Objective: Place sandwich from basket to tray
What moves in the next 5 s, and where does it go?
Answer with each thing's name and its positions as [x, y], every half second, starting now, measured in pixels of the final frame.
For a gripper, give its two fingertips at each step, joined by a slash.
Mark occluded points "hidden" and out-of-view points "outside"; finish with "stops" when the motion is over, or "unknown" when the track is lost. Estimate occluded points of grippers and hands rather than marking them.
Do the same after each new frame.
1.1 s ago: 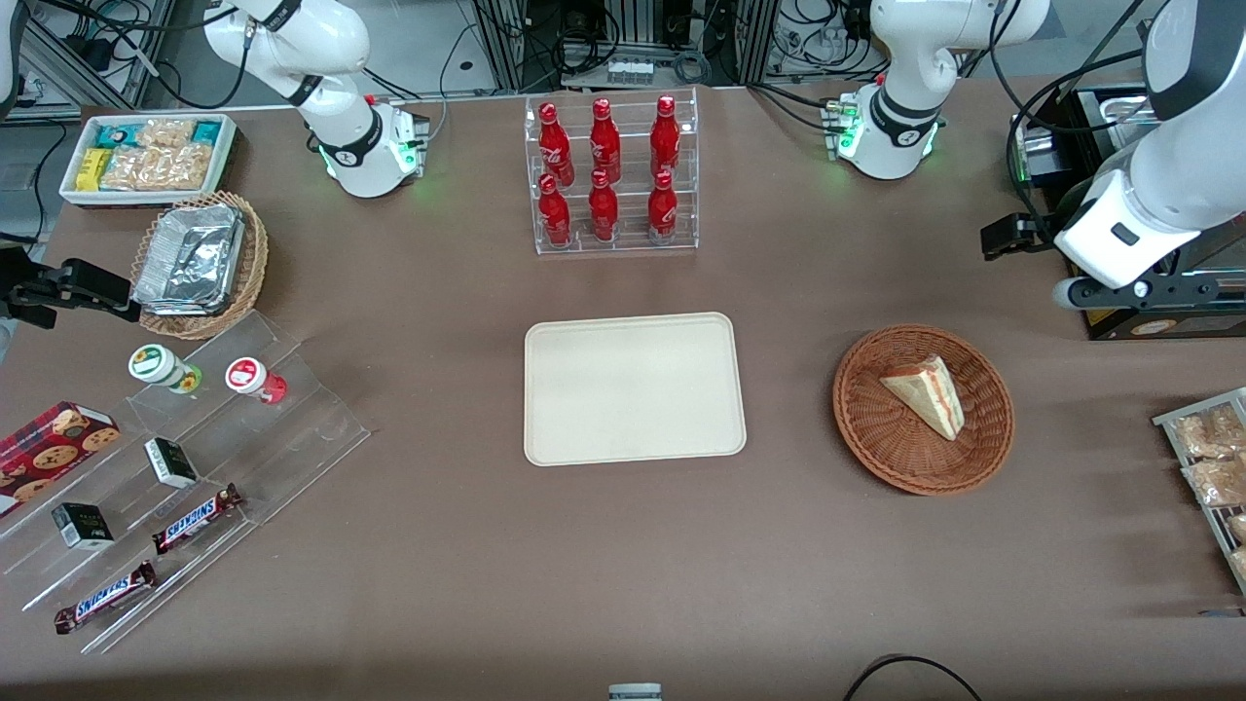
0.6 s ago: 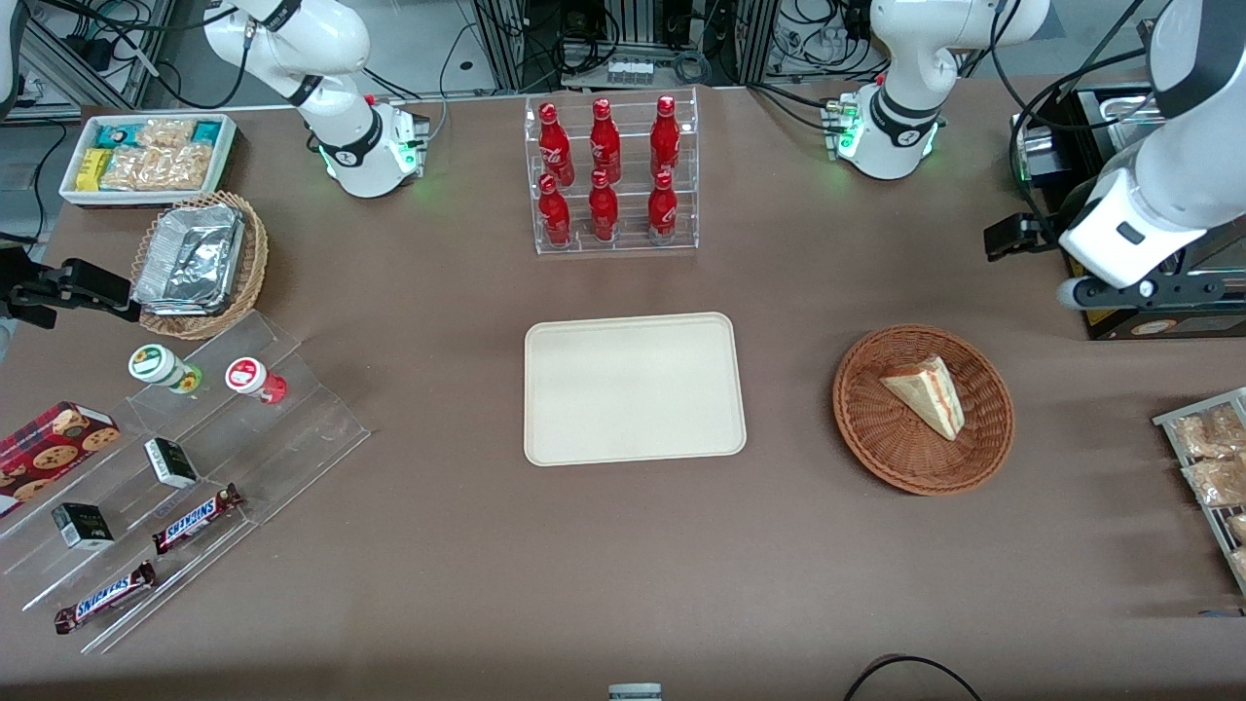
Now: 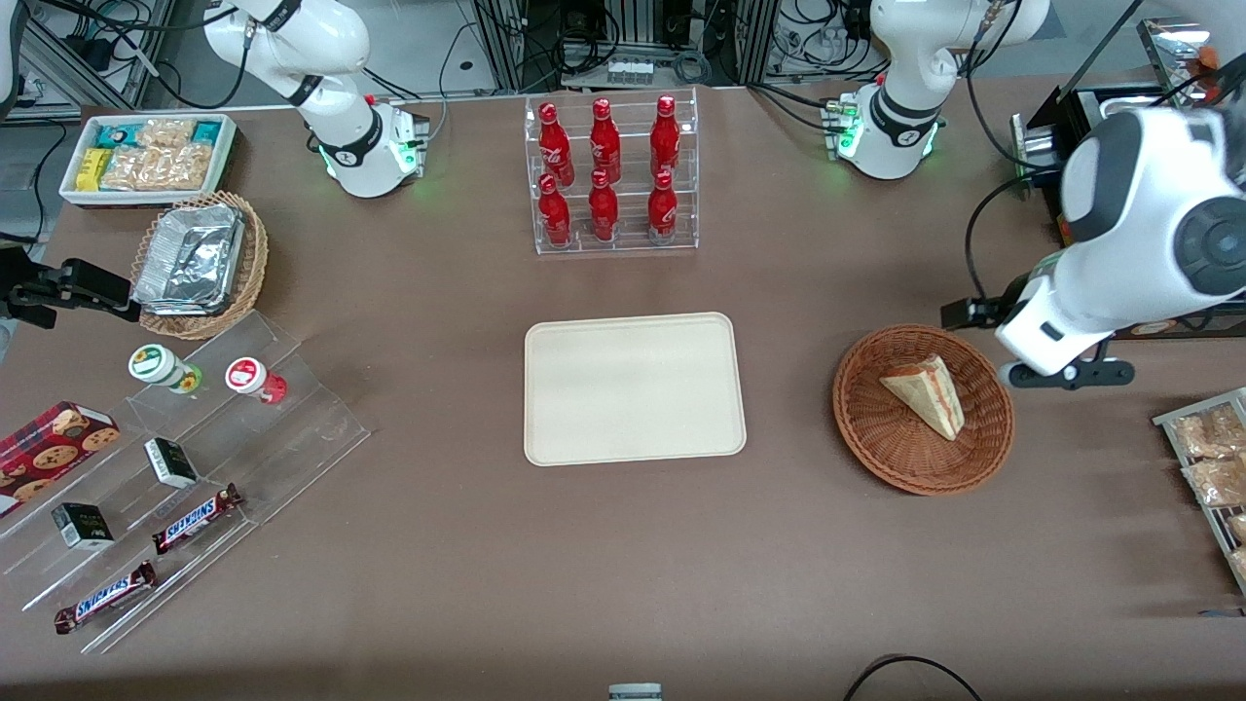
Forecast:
triangular wrapped sandwich: [927, 395] [927, 395] [927, 395] [927, 395] [927, 395] [927, 395] [923, 393] [895, 383] [800, 379] [706, 375] [662, 375]
gripper: [953, 323]/[1021, 319] [930, 364]/[984, 340] [923, 375]/[967, 340] [919, 380]/[959, 346] [915, 396]/[953, 361] [912, 398]/[946, 365] [920, 385]/[932, 373] [896, 370]/[903, 365] [785, 348]/[794, 346] [692, 347]/[701, 346] [652, 353]/[660, 351]

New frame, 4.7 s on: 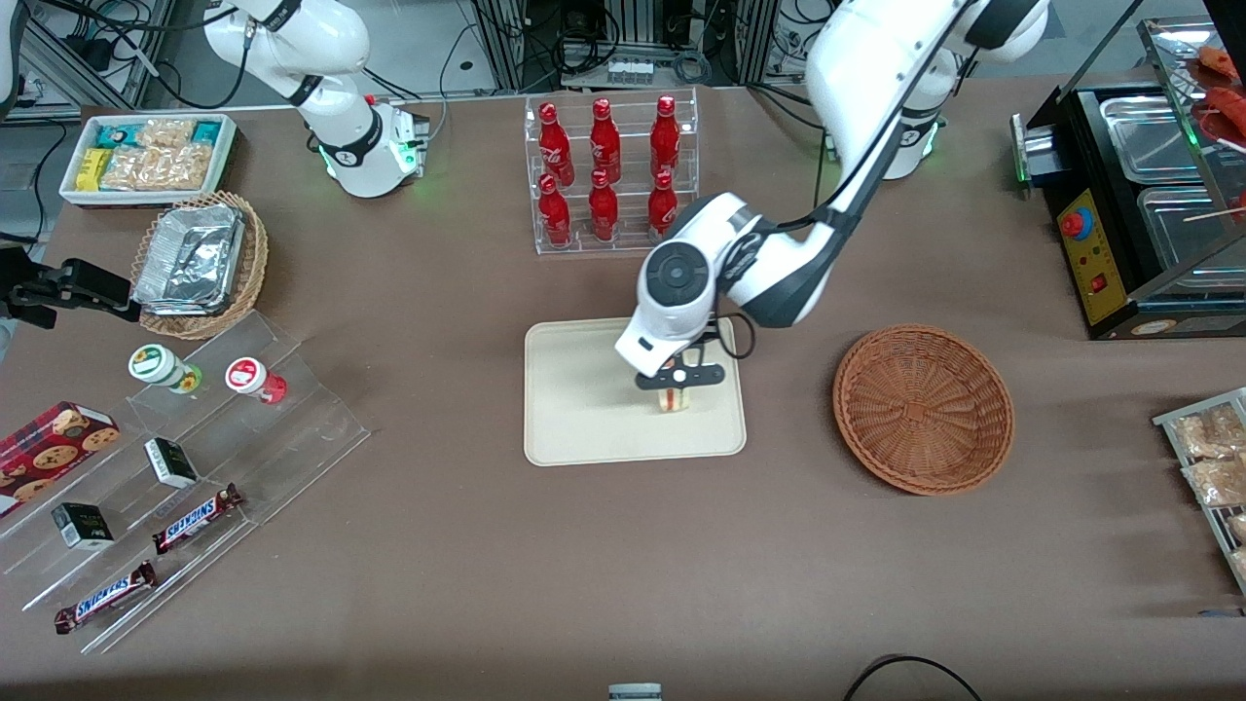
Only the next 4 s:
gripper: [668, 348]/[677, 347] [650, 357]/[658, 355] [642, 355]/[650, 354] [644, 361]/[652, 359] [627, 367]/[661, 359] [634, 351]/[692, 341] [718, 348]/[781, 349] [832, 336]/[899, 339] [908, 330]/[977, 334]

